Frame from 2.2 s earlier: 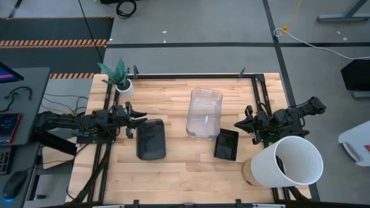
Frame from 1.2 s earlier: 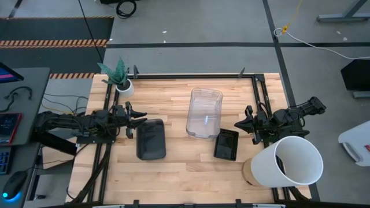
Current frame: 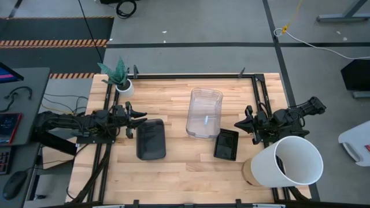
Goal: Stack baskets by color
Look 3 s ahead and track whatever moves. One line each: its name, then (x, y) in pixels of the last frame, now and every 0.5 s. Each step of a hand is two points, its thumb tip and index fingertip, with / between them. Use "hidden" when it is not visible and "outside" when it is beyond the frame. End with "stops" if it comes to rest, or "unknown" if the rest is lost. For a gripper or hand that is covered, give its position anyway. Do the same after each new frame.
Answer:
human hand: outside outside outside (1, 183)/(8, 177) (1, 182)/(13, 176) (2, 184)/(15, 176) (2, 185)/(17, 177)

